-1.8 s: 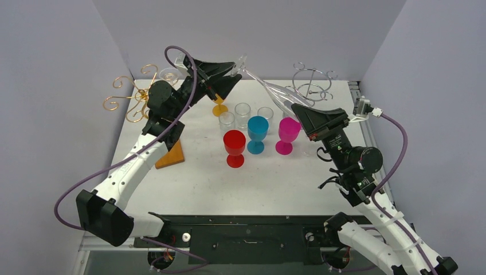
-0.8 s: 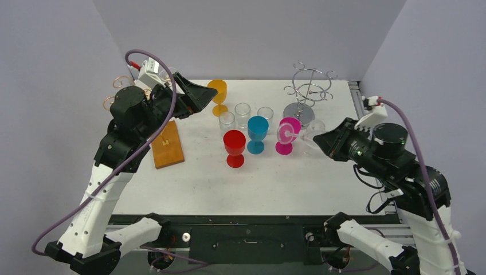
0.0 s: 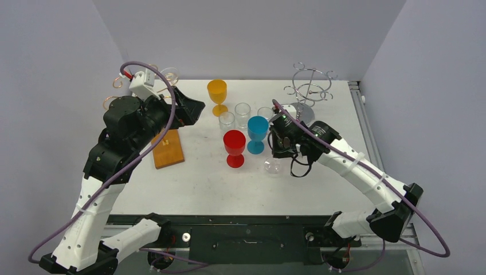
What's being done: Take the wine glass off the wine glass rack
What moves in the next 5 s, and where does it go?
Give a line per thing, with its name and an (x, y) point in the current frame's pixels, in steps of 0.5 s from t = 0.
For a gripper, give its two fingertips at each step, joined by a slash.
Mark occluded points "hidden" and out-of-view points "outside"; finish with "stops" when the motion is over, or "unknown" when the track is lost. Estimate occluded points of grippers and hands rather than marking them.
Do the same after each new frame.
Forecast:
clear champagne flute: (278, 153) (270, 155) (267, 155) (263, 157) stops
robot's left gripper: (180, 106)/(203, 103) (178, 106)/(202, 103) (180, 106)/(204, 103) (182, 106)/(204, 102) (184, 104)/(206, 99) (177, 94)/(198, 86) (146, 78)/(161, 65) (153, 80)/(160, 70) (157, 80)/(162, 70) (160, 77)/(163, 71) (162, 75)/(163, 73)
robot's right gripper: (273, 153)/(276, 152) (263, 153)/(266, 153) (260, 153)/(263, 152) (257, 151)/(265, 150) (255, 149)/(265, 146) (257, 143)/(271, 140) (265, 133)/(286, 131) (270, 129)/(290, 128) stops

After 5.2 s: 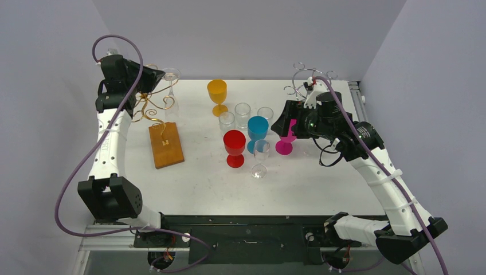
clear champagne flute: (172, 95) (174, 94) (174, 93) (172, 92) (164, 89) (164, 74) (180, 59) (192, 55) (201, 57) (223, 66) (243, 67)
robot's left gripper: (162, 74)/(163, 72) (163, 73)/(164, 72) (165, 70)/(165, 69) (158, 72)/(158, 71) (151, 69)/(151, 68) (151, 54)/(151, 53) (167, 38)/(167, 37) (178, 32)/(178, 31) (184, 34)/(184, 33) (208, 43)/(207, 42) (223, 42)/(222, 41)
robot's right gripper: (273, 127)/(291, 127) (273, 127)/(291, 127) (273, 127)/(291, 127) (273, 127)/(291, 128) (273, 128)/(291, 128) (271, 127)/(289, 128) (271, 119)/(289, 121) (270, 110)/(288, 113) (271, 103)/(288, 108) (264, 100)/(277, 106) (257, 95)/(266, 98)

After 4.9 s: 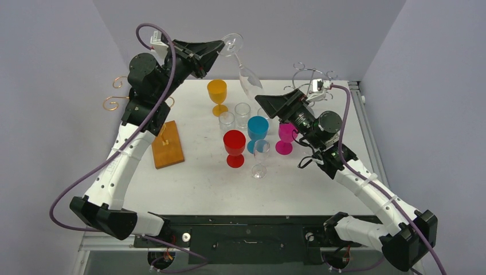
clear champagne flute: (243, 67) (243, 66) (243, 65) (244, 65) (245, 65) (247, 65) (250, 66) (256, 69) (263, 72) (286, 79) (306, 109)
robot's left gripper: (222, 43)/(222, 41) (223, 41)/(222, 40) (222, 41)/(221, 39) (222, 41)/(221, 39) (222, 40)/(221, 38) (218, 37)/(217, 35) (217, 38)/(216, 36) (218, 42)/(217, 40) (230, 53)/(226, 44) (220, 62)/(214, 45) (212, 76)/(217, 60)
robot's right gripper: (257, 96)/(267, 99) (255, 90)/(262, 94) (255, 92)/(261, 95) (257, 92)/(262, 95) (257, 89)/(260, 91) (262, 85)/(260, 85) (264, 85)/(263, 84) (272, 87)/(272, 86) (282, 88)/(282, 87) (303, 89)/(303, 89) (337, 117)/(339, 117)

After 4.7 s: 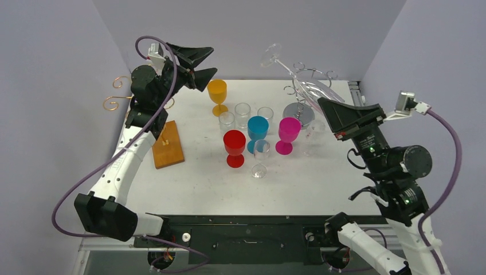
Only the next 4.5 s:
clear champagne flute: (301, 84) (309, 126) (309, 154) (298, 156) (289, 154) (285, 154) stops
robot's left gripper: (216, 68)/(212, 49) (208, 82)/(218, 71) (200, 94)/(215, 89) (198, 102)/(216, 99) (198, 103)/(215, 100) (199, 106)/(216, 102) (201, 108)/(219, 104) (207, 110)/(226, 107) (211, 93)/(234, 92) (203, 80)/(229, 80)
robot's right gripper: (319, 96)/(320, 96) (335, 134)/(337, 135) (310, 157)/(313, 158) (293, 154)/(296, 154) (285, 152)/(288, 152) (281, 151)/(284, 151) (276, 146)/(286, 145) (276, 139)/(291, 138) (273, 102)/(293, 105) (270, 76)/(290, 81)

